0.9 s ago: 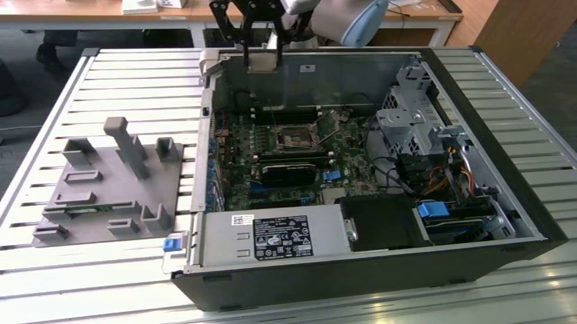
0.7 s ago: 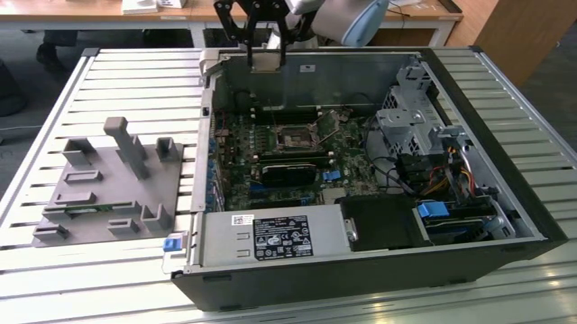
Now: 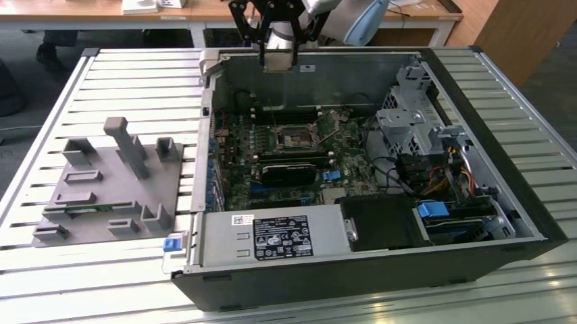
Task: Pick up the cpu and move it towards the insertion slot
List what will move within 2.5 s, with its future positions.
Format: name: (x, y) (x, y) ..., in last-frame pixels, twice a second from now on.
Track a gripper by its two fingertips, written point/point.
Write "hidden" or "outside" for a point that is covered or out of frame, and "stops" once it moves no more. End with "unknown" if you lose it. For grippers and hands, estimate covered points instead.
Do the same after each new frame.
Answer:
square silver CPU: (278, 61) (282, 61) (285, 61) (288, 61) (290, 61) (292, 61)
gripper: (292, 61)/(264, 61) (296, 61)/(268, 61) (299, 61)/(272, 61) (301, 61)/(274, 61) stops

